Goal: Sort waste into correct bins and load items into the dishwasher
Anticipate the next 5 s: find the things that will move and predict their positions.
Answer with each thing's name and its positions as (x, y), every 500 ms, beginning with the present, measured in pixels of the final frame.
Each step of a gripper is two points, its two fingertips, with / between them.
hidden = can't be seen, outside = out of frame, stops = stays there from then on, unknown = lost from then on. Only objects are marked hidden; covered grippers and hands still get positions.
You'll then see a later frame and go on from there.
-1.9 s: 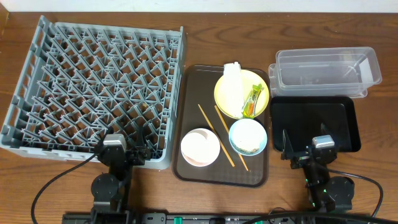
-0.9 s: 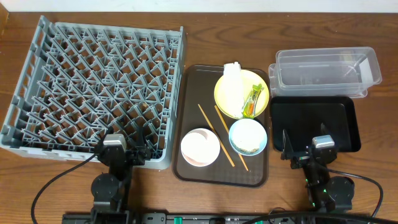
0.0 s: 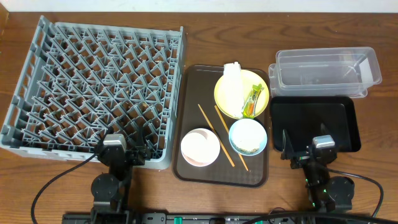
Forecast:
white paper napkin: (233, 90) (233, 90) (233, 90) (233, 90) (233, 90) (233, 90) (232, 90) (283, 66) (309, 66) (310, 74) (310, 74)
robot's right gripper: (285, 130)/(320, 126) (288, 126)/(322, 123) (283, 103)/(317, 100) (263, 91)/(292, 83) (231, 80)/(256, 70) (225, 93)/(243, 89) (234, 95)/(234, 95) (283, 61)/(283, 61) (304, 41)/(314, 50) (249, 80)/(263, 81) (244, 98)/(258, 100)

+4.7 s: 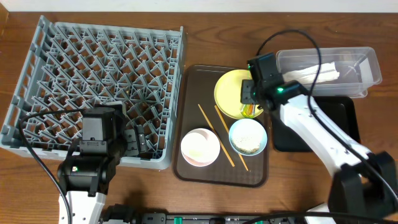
green and orange snack wrapper: (252, 101) (251, 101) hidden hidden hidden hidden hidden (310, 86) stops
light blue bowl: (248, 137) (248, 137) (248, 137) (248, 137) (248, 137) (248, 137) (248, 137) (248, 136) (249, 134) (253, 130) (269, 121)
robot's right gripper: (244, 90)/(259, 92) (244, 104)/(256, 106) (263, 80)/(263, 80) (309, 47)/(321, 61) (275, 72)/(304, 81) (239, 114)/(261, 112) (224, 136)/(235, 134) (227, 136)/(232, 136) (231, 137)/(231, 137) (236, 126)/(236, 126) (267, 103)/(267, 103)

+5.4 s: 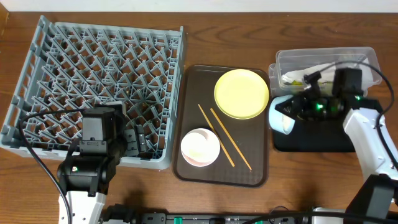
light blue bowl: (282, 114) (300, 112) (318, 110) (335, 108) (327, 107) (325, 109) (323, 110) (312, 109) (302, 108) (274, 102) (250, 94)
robot's right gripper: (277, 107)/(277, 107) (290, 108)/(290, 108) (314, 101)/(314, 101) (344, 100)/(344, 100) (338, 99)/(338, 99) (338, 99)/(338, 99) (339, 98)/(339, 98) (345, 91)/(345, 91) (319, 98)/(319, 98) (269, 96)/(269, 96) (240, 87)/(240, 87)

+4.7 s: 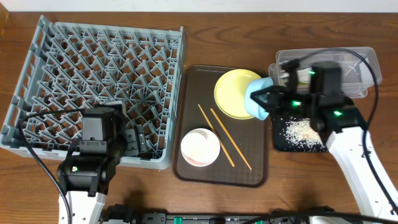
light blue bowl: (259, 98) (244, 92) (243, 93) (242, 94) (241, 95) hidden (241, 95) stops
white cup: (197, 146) (197, 146) (197, 146) (197, 146) (198, 143) (208, 114) (213, 84) (202, 92) (195, 95) (192, 94) (190, 93)
robot's left gripper: (112, 132)/(141, 132) (112, 132)/(141, 131) (112, 131)/(141, 131) (112, 131)/(141, 131) (112, 131)/(141, 131) (119, 128)/(147, 128) (164, 94)/(184, 104) (186, 86)/(195, 110) (188, 88)/(195, 113) (193, 87)/(199, 115) (194, 89)/(199, 111)
robot's right gripper: (251, 95)/(251, 95) (232, 94)/(232, 94) (222, 105)/(232, 101) (202, 121)/(212, 114) (203, 139)/(203, 139) (216, 112)/(216, 112) (222, 82)/(222, 82) (210, 87)/(210, 87) (200, 93)/(200, 93) (198, 95)/(198, 95) (197, 97)/(198, 95)

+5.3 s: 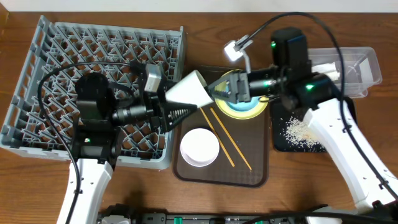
white cup: (188, 91) (149, 103) (116, 114) (115, 123) (116, 125) stops
robot's left gripper: (189, 86)/(196, 106) (147, 98)/(166, 102) (106, 128)/(128, 123) (107, 131)/(128, 126) (99, 117)/(128, 110) (156, 116)/(183, 121) (204, 135)/(225, 150) (207, 148)/(223, 157) (214, 147)/(230, 155) (215, 147)/(223, 150) (213, 147)/(221, 149)
robot's right gripper: (205, 90)/(208, 89) (243, 89)/(252, 90) (274, 89)/(286, 90) (274, 90)/(287, 91) (270, 91)/(292, 92) (270, 91)/(301, 92) (271, 92)/(302, 94) (271, 93)/(302, 95) (271, 96)/(302, 98) stops

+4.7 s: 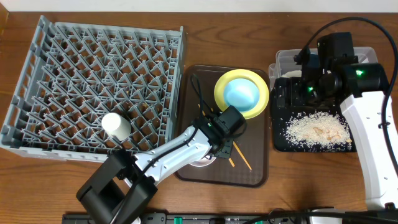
pale pink bowl: (200, 147) (198, 147) (199, 125) (164, 80) (139, 62) (131, 65) (121, 69) (125, 83) stops
robot's left gripper: (215, 146)/(222, 149) (214, 148)/(219, 149) (221, 136)/(222, 136) (180, 82)/(181, 82) (147, 58)/(147, 58) (135, 59)/(135, 58) (117, 64)/(118, 61) (96, 79)/(98, 70) (94, 67)/(105, 57) (150, 69)/(175, 65) (195, 75)/(220, 88)
robot's right gripper: (271, 96)/(302, 98) (271, 96)/(302, 99) (271, 96)/(303, 99) (271, 97)/(303, 99) (272, 97)/(304, 99) (272, 98)/(304, 100) (273, 99)/(304, 101) (273, 99)/(304, 101) (285, 95)/(317, 101) (293, 95)/(325, 103) (293, 97)/(325, 105)

